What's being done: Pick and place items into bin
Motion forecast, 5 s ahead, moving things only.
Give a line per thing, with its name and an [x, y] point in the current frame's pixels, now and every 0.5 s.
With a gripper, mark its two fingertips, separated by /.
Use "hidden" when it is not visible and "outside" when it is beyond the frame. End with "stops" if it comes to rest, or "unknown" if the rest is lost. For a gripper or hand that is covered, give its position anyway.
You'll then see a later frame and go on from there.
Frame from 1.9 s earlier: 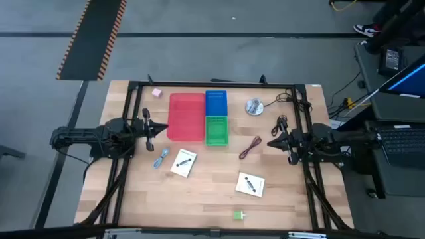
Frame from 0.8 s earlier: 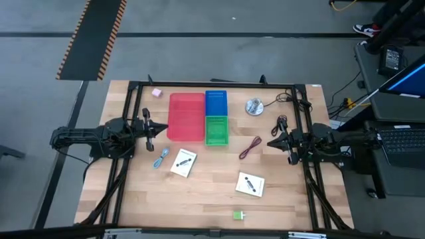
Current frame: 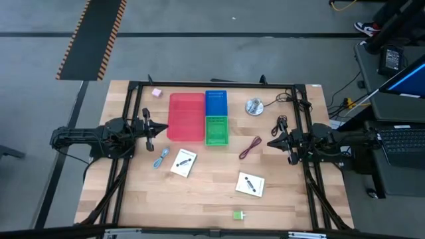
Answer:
robot's left gripper: [168, 126]/[168, 126] [168, 126]/[168, 126] [168, 126]/[168, 126] [168, 126]/[168, 126] [168, 126]/[168, 126] [169, 128]/[169, 128] [171, 122]/[171, 123] [177, 123]/[177, 123] [180, 133]/[180, 133] [175, 141]/[175, 141] [165, 148]/[165, 148]
robot's right gripper: [268, 144]/[268, 144] [268, 144]/[268, 144] [268, 144]/[268, 144] [268, 144]/[268, 144] [267, 137]/[267, 137] [268, 129]/[268, 129] [270, 123]/[270, 123] [267, 123]/[267, 123] [259, 125]/[259, 125] [254, 128]/[254, 128] [253, 127]/[253, 127]

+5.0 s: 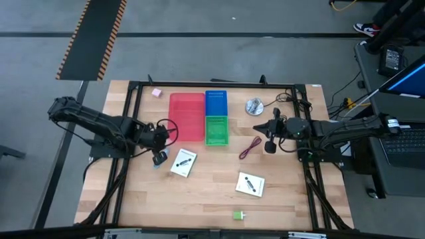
light blue coiled cable: [161, 158] [161, 158] [161, 158] hidden hidden hidden hidden hidden [166, 142] [171, 139] [176, 134]
robot's left gripper: [165, 148]/[165, 148] [160, 151]/[162, 154] [158, 152]/[162, 156] [158, 156]/[162, 160] [158, 158]/[162, 161] [160, 161]/[160, 162] [159, 162]/[159, 163] [160, 155]/[160, 155] [164, 146]/[164, 147] [175, 145]/[175, 146] [177, 133]/[177, 134]

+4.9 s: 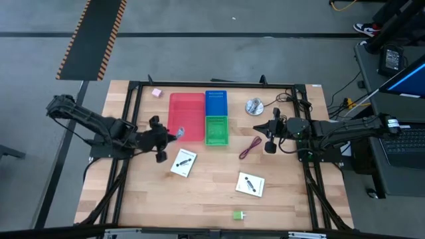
light blue coiled cable: [176, 136] [178, 126] [180, 116] [183, 109] [186, 114] [187, 118] stops
robot's left gripper: [176, 137]/[176, 137] [181, 121]/[181, 121] [183, 116]/[183, 116] [182, 113]/[182, 114] [185, 117]/[185, 117] [186, 119]/[186, 120] [186, 119]/[187, 120] [186, 118]/[188, 121] [187, 113]/[188, 116] [180, 105]/[181, 109] [165, 100]/[169, 105]

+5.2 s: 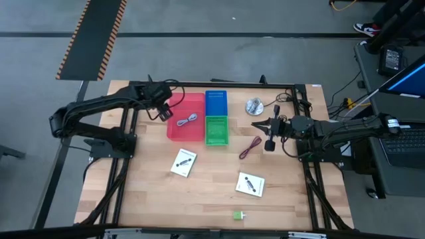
robot's left gripper: [162, 97]/[167, 104] [156, 91]/[161, 100] [152, 90]/[160, 98] [151, 86]/[159, 91] [153, 89]/[160, 94] [153, 88]/[160, 93] [154, 92]/[161, 96] [154, 91]/[162, 95] [155, 92]/[160, 95] [156, 92]/[161, 95] [157, 89]/[163, 92]

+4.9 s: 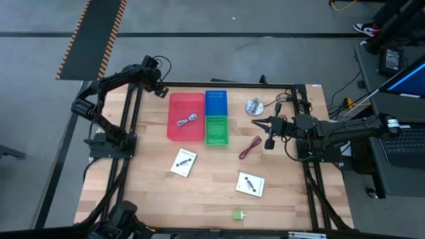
pink charger plug: hidden hidden [175, 92] [188, 97] [200, 102] [207, 101] [213, 99] [215, 99] [215, 101] stops
robot's left gripper: [156, 90]/[162, 93] [164, 86]/[169, 90] [175, 92]/[179, 98] [192, 100]/[194, 107] [199, 100]/[200, 108] [205, 100]/[206, 108] [213, 96]/[214, 103] [215, 99]/[216, 106] stops

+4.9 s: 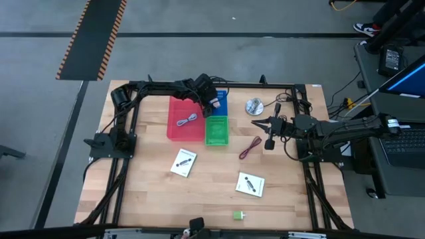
robot's left gripper: [214, 101]/[216, 108] [214, 101]/[216, 108] [215, 102]/[216, 109] [214, 99]/[215, 108] [219, 97]/[220, 107] [207, 111]/[207, 122] [218, 133]/[217, 144] [219, 146]/[218, 158] [219, 146]/[217, 158] [218, 150]/[216, 162] [219, 163]/[217, 172]
robot's right gripper: [252, 122]/[252, 122] [252, 122]/[252, 122] [252, 122]/[252, 122] [252, 122]/[252, 122] [252, 122]/[252, 122] [252, 123]/[252, 123] [251, 127]/[251, 127] [252, 134]/[252, 134] [253, 147]/[253, 147] [259, 166]/[259, 166] [264, 176]/[264, 176]

